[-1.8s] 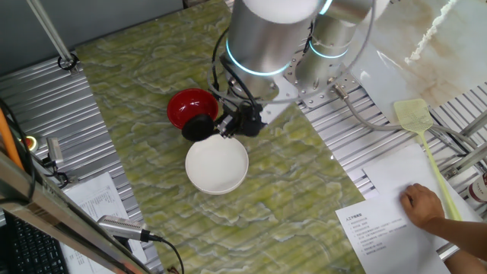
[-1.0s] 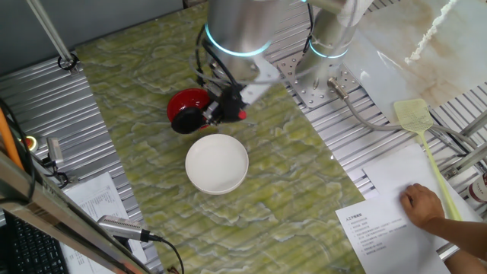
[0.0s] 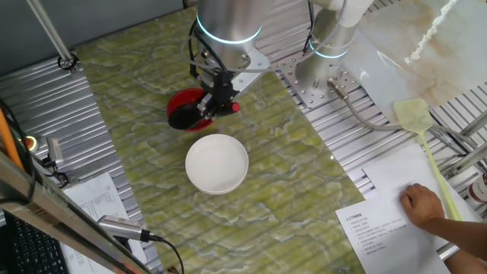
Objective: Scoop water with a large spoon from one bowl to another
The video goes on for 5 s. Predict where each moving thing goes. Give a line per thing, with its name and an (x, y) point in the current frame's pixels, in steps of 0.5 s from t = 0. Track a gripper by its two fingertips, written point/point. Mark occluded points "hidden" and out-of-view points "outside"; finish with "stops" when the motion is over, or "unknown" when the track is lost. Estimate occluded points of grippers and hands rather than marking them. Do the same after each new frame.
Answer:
black ladle with red-tipped handle: (200, 114) (200, 113) (200, 113) (200, 112) (198, 110) (194, 107) (192, 105) (192, 104) (192, 102) (193, 100) (194, 98)
gripper: (218, 110)/(212, 115) (217, 111)/(211, 116) (218, 110)/(212, 115) (218, 109)/(212, 114) (216, 109)/(210, 114) (212, 106)/(206, 110) (209, 102)/(203, 107) (208, 101)/(202, 106) (208, 100)/(202, 104) (209, 94)/(203, 99) (211, 93)/(205, 98)

